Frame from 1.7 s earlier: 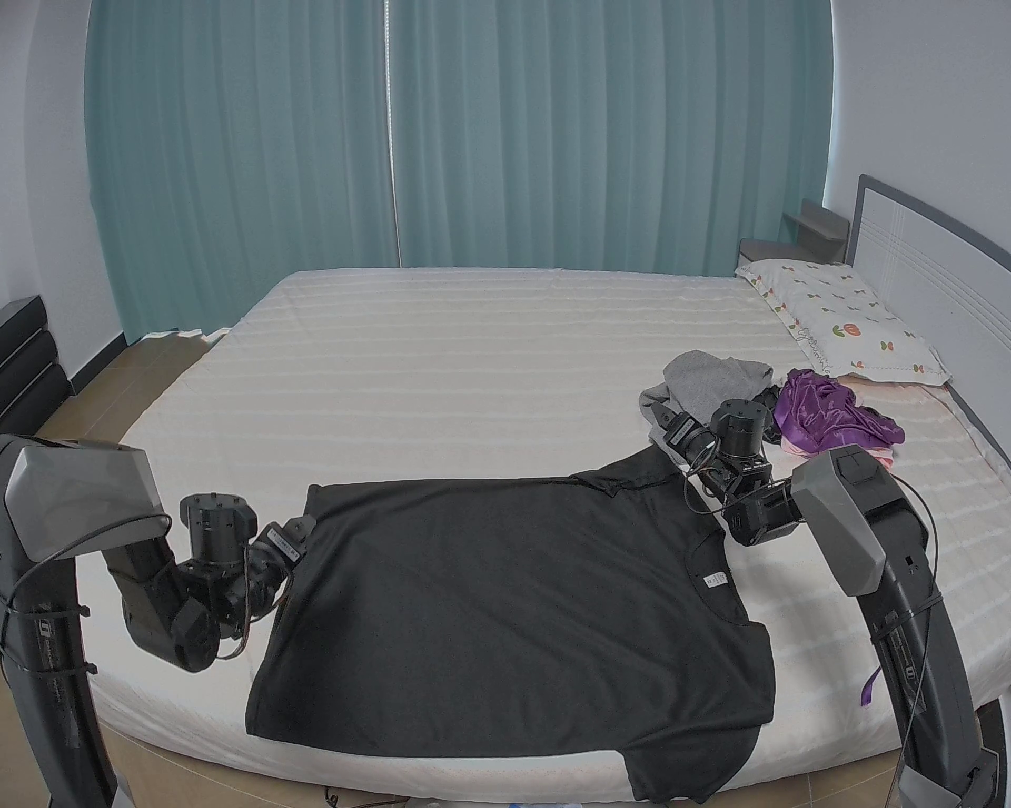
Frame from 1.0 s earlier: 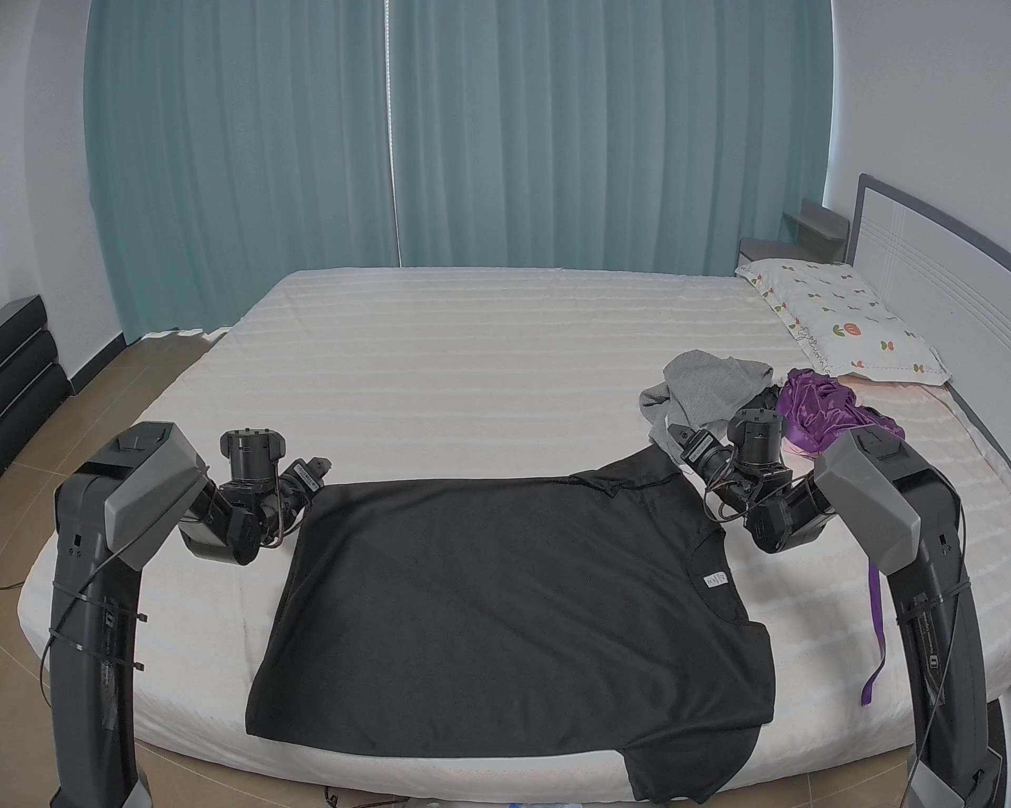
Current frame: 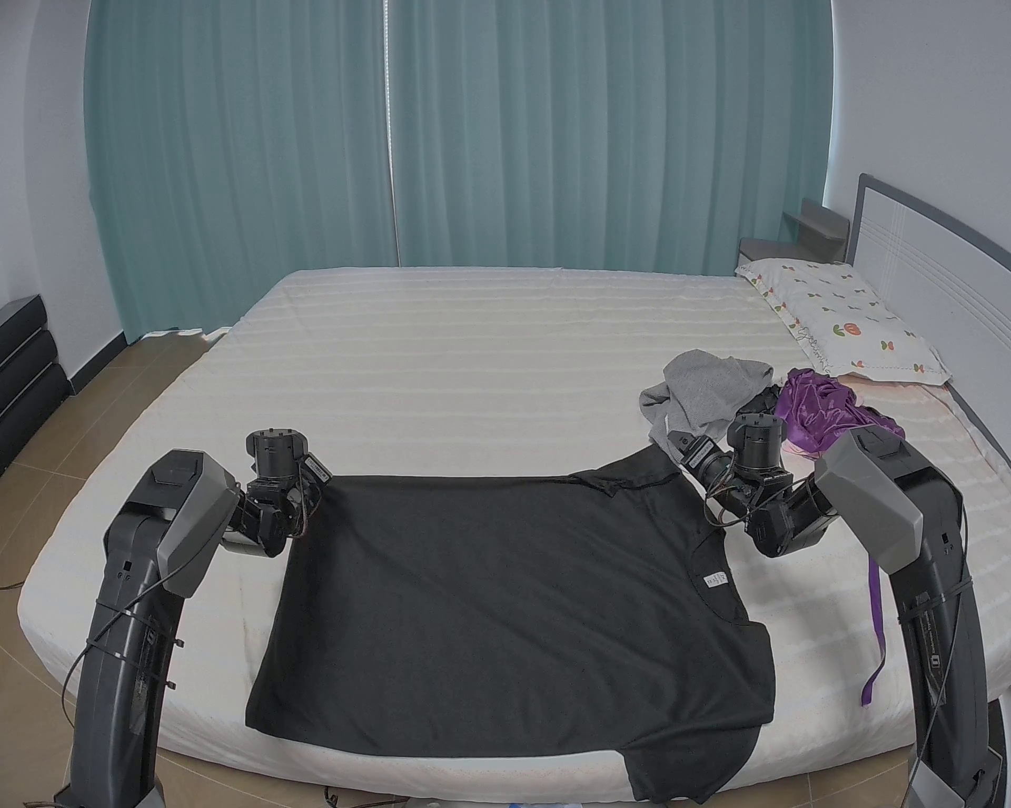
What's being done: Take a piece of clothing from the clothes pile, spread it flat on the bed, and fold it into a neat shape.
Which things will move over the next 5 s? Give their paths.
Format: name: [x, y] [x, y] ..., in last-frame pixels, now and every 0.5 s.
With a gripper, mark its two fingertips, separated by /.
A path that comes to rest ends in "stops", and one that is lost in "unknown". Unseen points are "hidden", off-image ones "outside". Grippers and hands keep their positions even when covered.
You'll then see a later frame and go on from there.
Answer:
black T-shirt: [517, 619] [517, 619] [517, 619] [517, 617] [517, 612] [517, 590] stops
robot's left gripper: [305, 478]/[307, 475] [303, 477]/[305, 475] [284, 501]/[318, 458] [264, 539]/[302, 490] [253, 625]/[291, 570] [258, 642]/[296, 586] [264, 673]/[316, 639] [245, 682]/[301, 660] [254, 683]/[308, 659] [273, 680]/[276, 679] [270, 675]/[273, 674]
robot's right gripper: [673, 438]/[709, 476] [675, 436]/[710, 475] [678, 446]/[715, 484] [695, 503]/[734, 542] [730, 575]/[761, 619] [731, 603]/[762, 648] [730, 604]/[761, 649] [729, 605]/[760, 650] [729, 605]/[759, 650] [724, 612]/[756, 656] [714, 628]/[756, 659]

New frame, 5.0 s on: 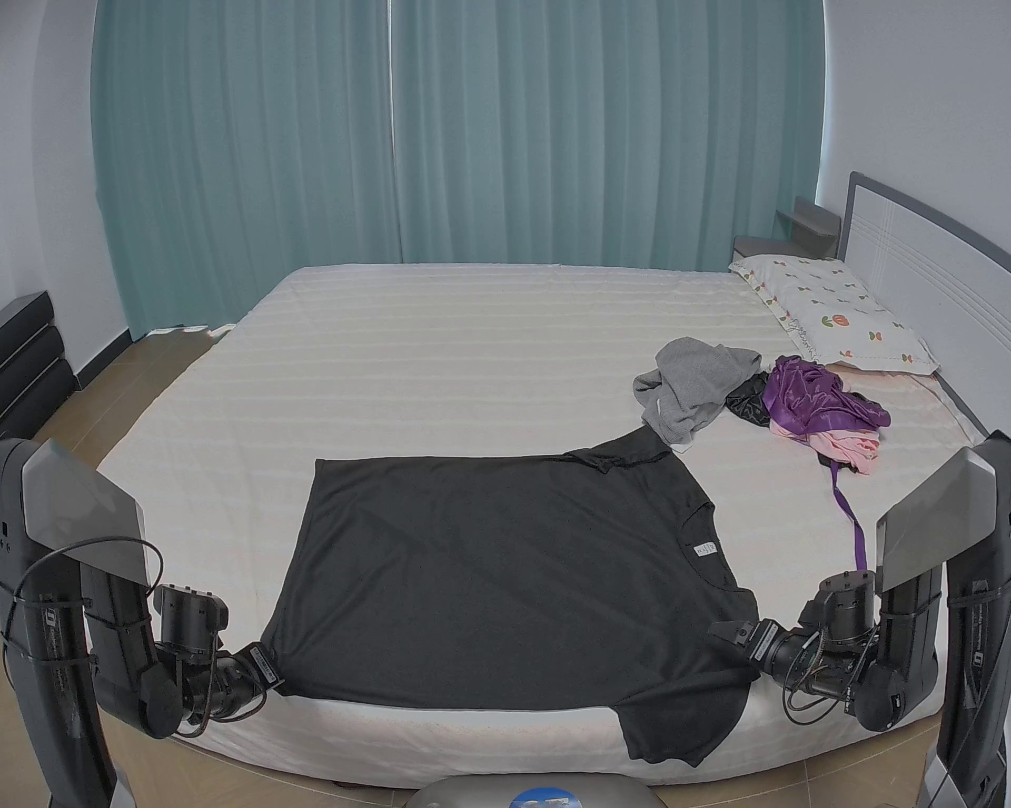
robot's right gripper: [714, 628]/[756, 659] [722, 623]/[767, 651] [727, 637]/[774, 660] [747, 633]/[750, 634] [736, 583]/[739, 584] [714, 568]/[758, 592] [715, 642]/[760, 653] [687, 662]/[734, 667] [680, 657]/[729, 663] [715, 657]/[717, 658] [740, 664]/[742, 664]

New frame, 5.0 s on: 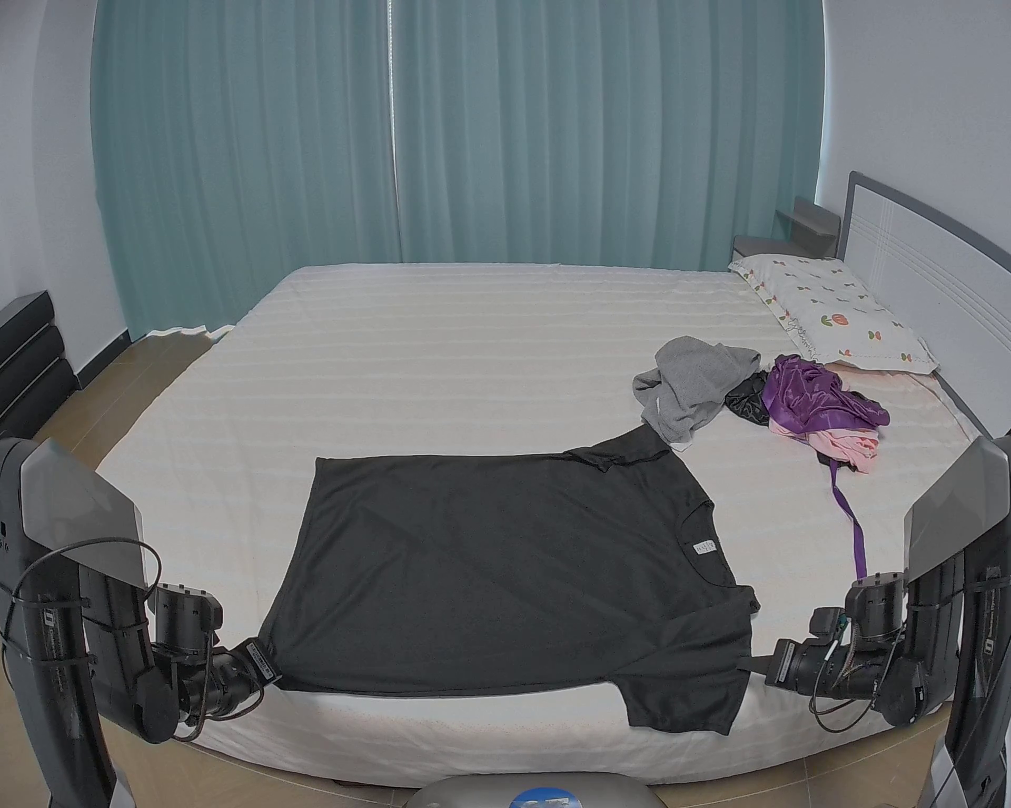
black T-shirt: [515, 578] [518, 584] [520, 591] [521, 603] [520, 626] [524, 627] [519, 595] [516, 585] stops
robot's left gripper: [268, 668]/[271, 666] [259, 663]/[261, 661] [253, 669]/[256, 668] [243, 688]/[246, 687] [232, 710]/[236, 710] [227, 704]/[231, 704] [230, 610]/[233, 609] [241, 598]/[244, 597] [251, 596]/[254, 594] [254, 592]/[257, 591] [269, 597]/[275, 593]
robot's right gripper: [740, 664]/[742, 664] [754, 678]/[756, 678] [765, 708]/[768, 708] [776, 716]/[778, 716] [788, 731]/[790, 730] [798, 732]/[801, 731] [790, 642]/[792, 642] [771, 609]/[773, 609] [755, 575]/[758, 576] [750, 576]/[753, 577] [730, 582]/[733, 584]

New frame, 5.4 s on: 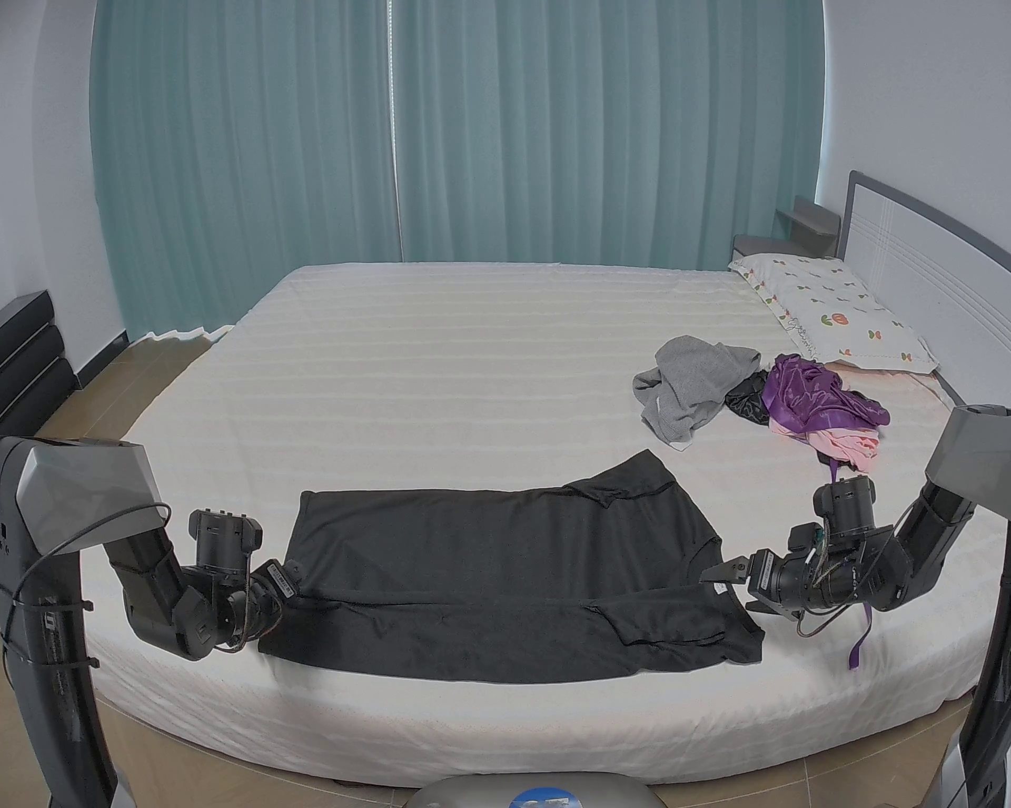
black T-shirt: [515, 584] [515, 585] [515, 611] stops
robot's left gripper: [250, 610]/[301, 573] [250, 593]/[293, 543] [264, 629]/[314, 584] [272, 617]/[296, 594] [273, 597]/[276, 594] [265, 592]/[268, 589] [265, 593]/[268, 590] [264, 591]/[267, 588] [258, 594]/[261, 591] [236, 608]/[239, 605] [215, 626]/[218, 623]
robot's right gripper: [704, 578]/[748, 605] [714, 578]/[749, 617] [713, 591]/[749, 629] [709, 594]/[746, 632] [704, 583]/[741, 618] [694, 584]/[735, 609] [684, 603]/[728, 619] [706, 616]/[711, 618] [729, 609]/[732, 610] [755, 606]/[758, 607] [771, 621]/[773, 622]

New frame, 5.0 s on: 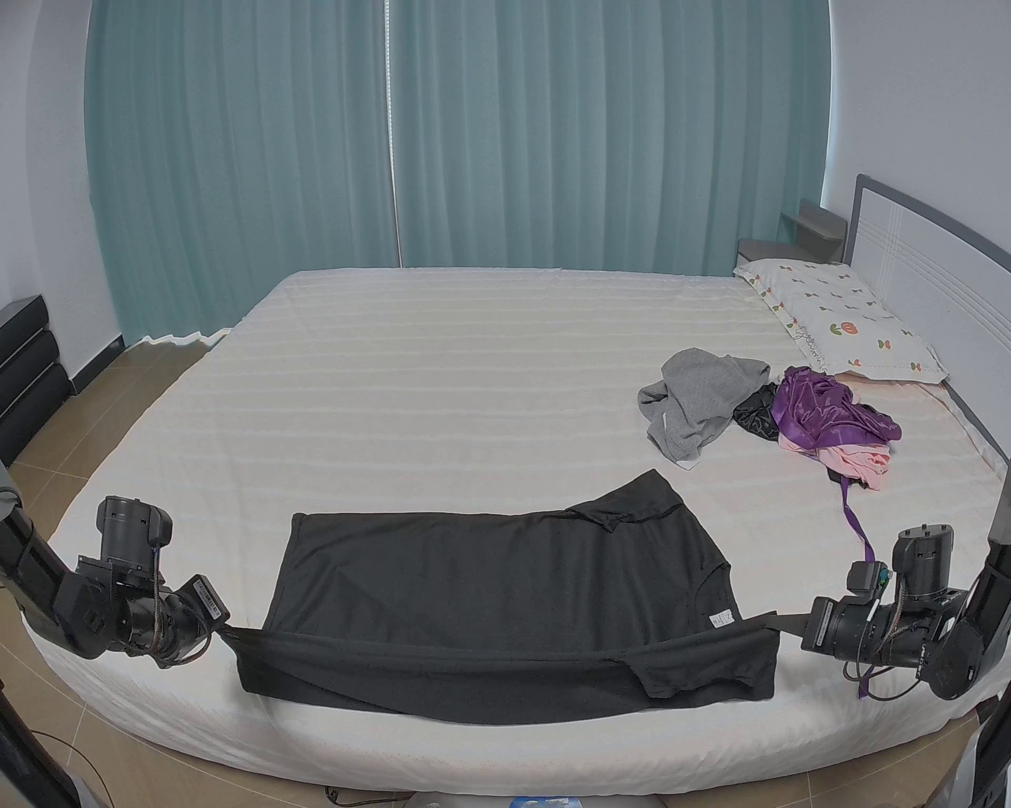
robot's left gripper: [215, 626]/[218, 623] [203, 648]/[206, 645] [195, 661]/[198, 660] [195, 658]/[198, 657] [210, 617]/[214, 615] [234, 616]/[238, 614] [257, 615]/[260, 614] [248, 630]/[293, 602] [241, 644]/[292, 604] [248, 669]/[292, 620] [249, 680]/[293, 631]
robot's right gripper: [771, 621]/[773, 622] [784, 637]/[787, 638] [791, 666]/[794, 666] [799, 673]/[801, 673] [781, 626]/[784, 627] [756, 604]/[759, 604] [739, 602]/[741, 603] [707, 598]/[747, 615] [689, 612]/[735, 650] [675, 629]/[726, 665] [685, 635]/[737, 670]

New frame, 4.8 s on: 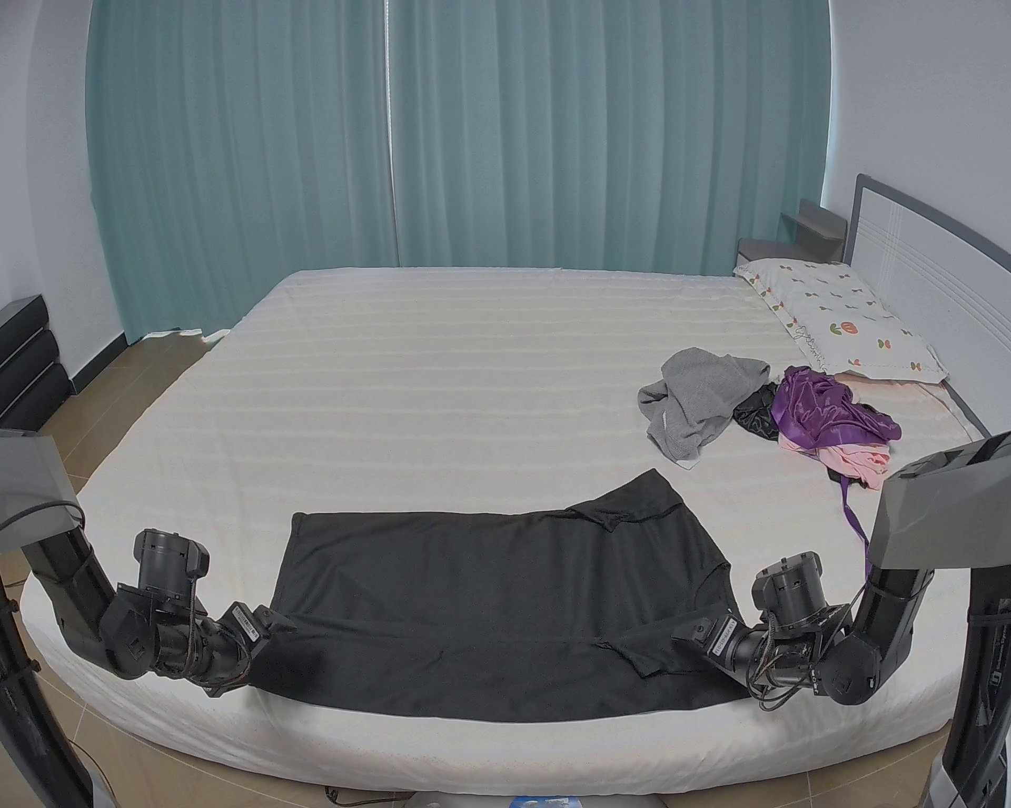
robot's right gripper: [679, 634]/[730, 670] [687, 633]/[738, 668] [714, 645]/[717, 647] [721, 639]/[733, 648] [696, 612]/[742, 650] [722, 645]/[724, 646] [731, 633]/[733, 635] [742, 647]/[744, 649] [748, 671]/[751, 672] [718, 635]/[770, 661] [715, 594]/[755, 635]

